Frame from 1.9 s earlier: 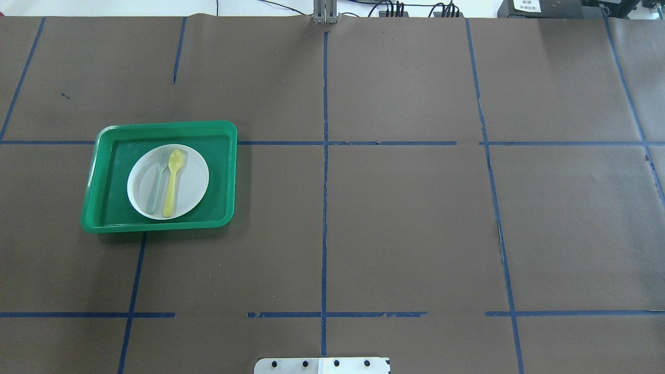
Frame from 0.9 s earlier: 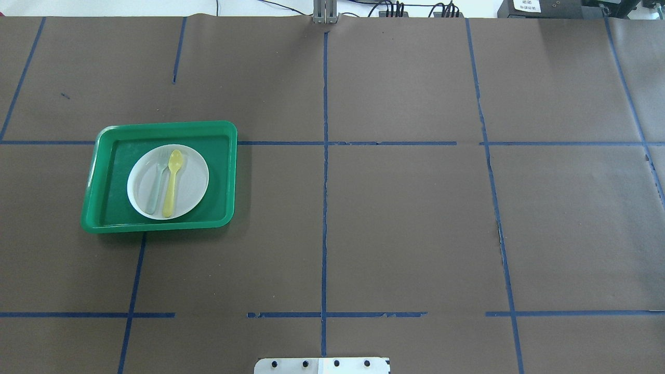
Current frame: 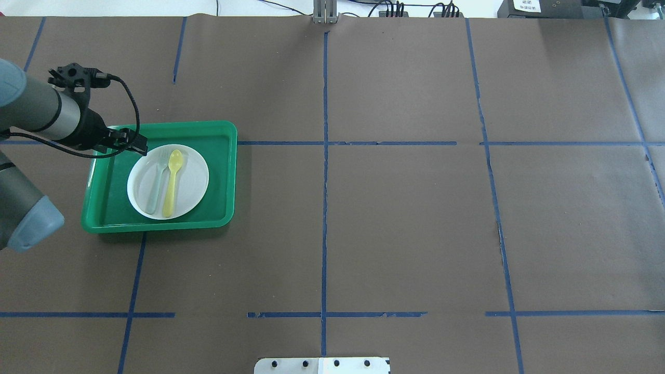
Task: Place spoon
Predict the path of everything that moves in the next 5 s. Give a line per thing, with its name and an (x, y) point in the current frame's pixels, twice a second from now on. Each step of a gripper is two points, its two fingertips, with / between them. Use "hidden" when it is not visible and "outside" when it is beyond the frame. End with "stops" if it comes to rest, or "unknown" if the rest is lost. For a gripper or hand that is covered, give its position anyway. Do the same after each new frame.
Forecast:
yellow plastic spoon: (173, 182) (173, 182) (173, 182) (173, 182) (173, 182) (173, 182) (172, 182) (171, 182) (180, 174) (191, 164) (204, 168)
robot's left gripper: (106, 148)/(144, 151) (144, 173)/(179, 175) (160, 181)/(184, 183) (165, 182)/(180, 184) (164, 183)/(180, 184) (167, 184)/(176, 184) (167, 184)/(176, 185) (168, 184)/(174, 185) (160, 169)/(167, 169) (183, 160)/(189, 159) (208, 176)/(215, 175)

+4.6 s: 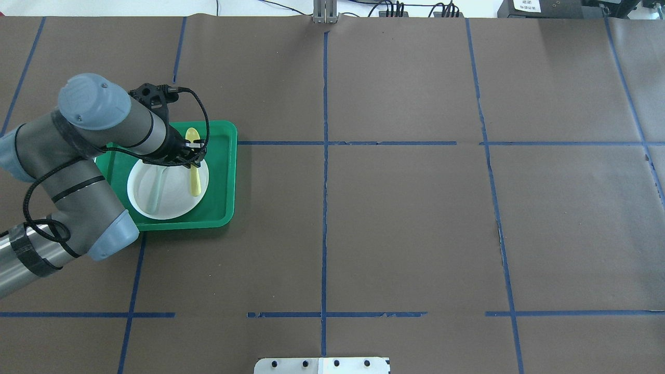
yellow plastic spoon: (194, 161) (207, 170) (216, 177) stops
robot's left gripper: (190, 163)/(196, 162) (211, 178)/(217, 177) (212, 179)/(220, 178) (205, 172)/(223, 169) (163, 150)/(199, 146) (69, 128)/(111, 132) outside outside outside stops

